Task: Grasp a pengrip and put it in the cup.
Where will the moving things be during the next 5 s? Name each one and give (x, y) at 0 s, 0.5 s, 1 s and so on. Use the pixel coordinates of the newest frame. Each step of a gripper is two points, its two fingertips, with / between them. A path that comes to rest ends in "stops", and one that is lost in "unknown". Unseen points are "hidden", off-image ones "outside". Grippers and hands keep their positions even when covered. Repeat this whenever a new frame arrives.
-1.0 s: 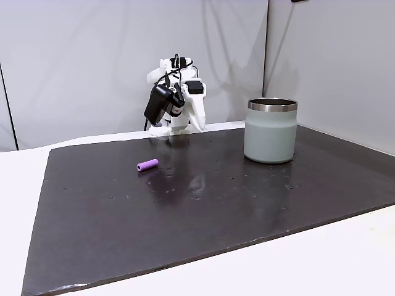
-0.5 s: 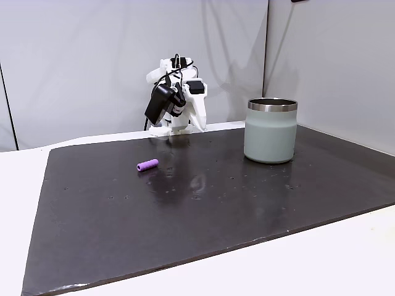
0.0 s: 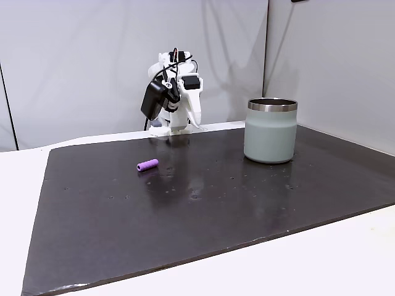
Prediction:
purple pen grip: (147, 165) (147, 165) (147, 165) (147, 165) (147, 165) (146, 164) (145, 164) (148, 160) (169, 138) (220, 100) (257, 82)
white robot gripper: (197, 127)/(199, 126) (185, 127)/(187, 125) (169, 136)/(170, 136) (146, 147)/(147, 149) (139, 146)/(138, 150) (140, 152)/(141, 156) (140, 158)/(145, 161) (145, 158)/(152, 161) (167, 136)/(172, 139) (216, 98)/(222, 100) (253, 81)/(260, 81)

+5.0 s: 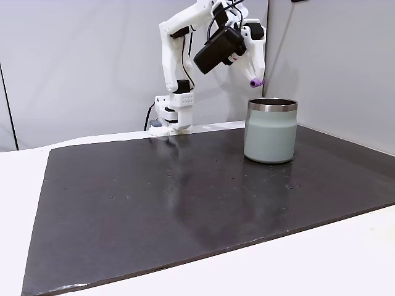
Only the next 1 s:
purple pen grip: (257, 82) (274, 82) hidden
white robot gripper: (253, 81)/(260, 81) (270, 81)/(276, 81) (275, 85)/(301, 67)

